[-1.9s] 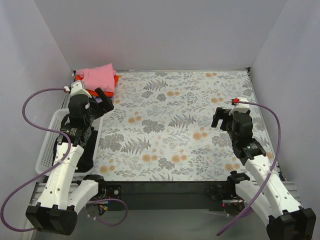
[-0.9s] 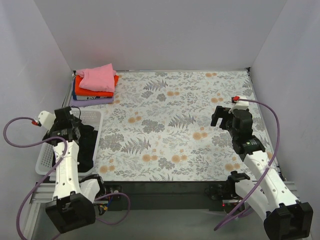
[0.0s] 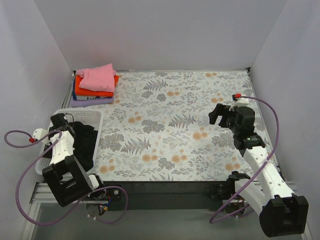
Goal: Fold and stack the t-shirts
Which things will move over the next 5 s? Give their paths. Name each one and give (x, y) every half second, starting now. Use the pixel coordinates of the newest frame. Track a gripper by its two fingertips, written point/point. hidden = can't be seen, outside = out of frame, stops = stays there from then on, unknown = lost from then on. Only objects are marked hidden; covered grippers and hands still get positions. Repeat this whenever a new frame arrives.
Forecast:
black t-shirt: (76, 146) (76, 146) (71, 111) (83, 65) (110, 66) (166, 86) (179, 94) (184, 97) stops
robot's left gripper: (59, 160)/(63, 142) (64, 148)/(65, 147) (49, 93)/(49, 91) (58, 33)/(59, 31) (79, 12)/(79, 11) (168, 47)/(169, 46) (152, 77)/(168, 72) (158, 110)/(173, 108) (174, 123)/(188, 123) (175, 121)/(184, 121) (166, 127)/(167, 127)
robot's right gripper: (210, 113)/(226, 115) (210, 112)/(225, 113) (209, 110)/(224, 111) (209, 106)/(224, 107) (210, 103)/(225, 104) (210, 104)/(225, 105) (209, 107)/(224, 108) (206, 106)/(221, 109) (207, 97)/(221, 101) (211, 91)/(224, 96) (210, 83)/(222, 87)

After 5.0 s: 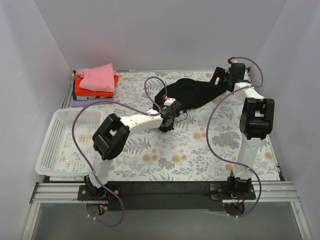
black t-shirt: (184, 97) (182, 98) (180, 99) (178, 100) (175, 95) (174, 101) (169, 118) (169, 121) stops
robot's left gripper: (164, 127)/(166, 127) (155, 124)/(156, 124) (149, 123)/(151, 123) (141, 118)/(143, 118) (122, 85)/(123, 84) (117, 70)/(118, 69) (137, 100)/(150, 97) (140, 99)/(151, 96) (143, 103)/(152, 101) (144, 108)/(150, 107) (143, 105)/(150, 104)
robot's right gripper: (210, 83)/(222, 86) (212, 86)/(225, 89) (216, 88)/(227, 91) (220, 93)/(220, 93) (236, 85)/(236, 85) (259, 78)/(259, 78) (242, 107)/(242, 107) (240, 108)/(240, 108) stops

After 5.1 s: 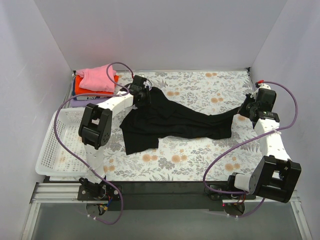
black t-shirt: (169, 121) (169, 121) (169, 121) (174, 115) (174, 101) (168, 107) (176, 109) (188, 83) (169, 96) (182, 126) (184, 131)
robot's left gripper: (144, 105)/(150, 104) (146, 105)/(149, 104) (145, 104)/(146, 104) (139, 69)/(140, 68) (104, 41)/(105, 41) (52, 49)/(52, 49) (137, 43)/(138, 43) (128, 37)/(129, 37) (73, 46)/(74, 46) (133, 33)/(134, 32) (144, 76)/(155, 67)
robot's right gripper: (239, 109)/(239, 109) (239, 109)/(239, 109) (239, 108)/(239, 108) (244, 92)/(244, 92) (263, 73)/(263, 73) (303, 76)/(303, 76) (257, 82)/(257, 82) (265, 70)/(265, 70) (302, 74)/(302, 74) (270, 77)/(270, 77) (239, 74)/(254, 79)

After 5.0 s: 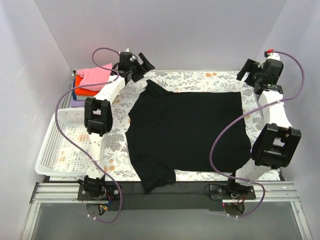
black t-shirt: (184, 131) (184, 131) (184, 131) (184, 129) (185, 120) (185, 119) (186, 119) (185, 119) (185, 116) (185, 111) (185, 111)
robot's left gripper: (144, 76)/(155, 67) (139, 83)/(153, 76) (143, 114)/(157, 108) (145, 107)/(158, 101) (148, 95)/(161, 90) (145, 86)/(159, 81) (137, 111)/(152, 105) (138, 115)/(151, 108) (137, 108)/(150, 101) (137, 101)/(150, 95) (124, 111)/(141, 105)
robot's right gripper: (239, 74)/(254, 79) (229, 100)/(244, 104) (220, 114)/(234, 118) (221, 116)/(235, 121) (223, 108)/(236, 113) (226, 101)/(241, 106) (224, 115)/(239, 119) (222, 121)/(237, 126) (221, 124)/(235, 128) (219, 119)/(233, 123) (219, 109)/(234, 113)

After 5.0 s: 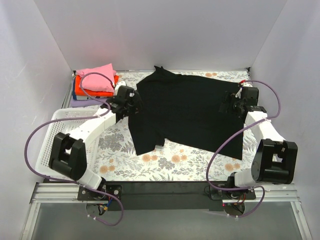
robot's left gripper: (125, 114)/(142, 108) (130, 145)/(143, 141) (132, 153)/(141, 150) (136, 152)/(141, 151) (139, 151)/(140, 151) (144, 140)/(145, 140) (148, 137)/(149, 137) (149, 136)/(150, 136) (148, 136)/(149, 136) (147, 135)/(148, 134) (145, 134)/(146, 134)
robot's right gripper: (219, 108)/(234, 112) (220, 110)/(235, 114) (219, 114)/(235, 118) (221, 113)/(236, 117) (222, 118)/(238, 123) (233, 135)/(247, 145) (233, 145)/(244, 154) (234, 153)/(241, 160) (239, 157)/(239, 158) (240, 150)/(240, 150) (243, 146)/(243, 146)

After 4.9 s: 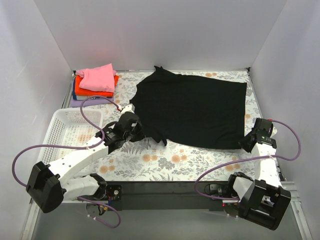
black t-shirt: (186, 109) (186, 109) (187, 107) (188, 103) (189, 102) (189, 101) (189, 101) (189, 101) (189, 101) (184, 104) (180, 113)
robot's left gripper: (145, 134)/(146, 134) (141, 134)/(142, 133) (140, 123)/(141, 123) (143, 102)/(144, 102) (150, 88)/(151, 88) (148, 86)/(149, 86) (135, 75)/(151, 72) (142, 95)/(157, 90) (144, 108)/(158, 103) (141, 114)/(155, 109) (135, 127)/(150, 121)
robot's right gripper: (243, 146)/(243, 146) (246, 142)/(246, 142) (248, 134)/(248, 134) (246, 125)/(246, 125) (245, 119)/(245, 119) (242, 118)/(242, 118) (239, 106)/(252, 113) (215, 103)/(228, 107) (204, 118)/(217, 121) (204, 120)/(217, 122) (202, 129)/(215, 132)

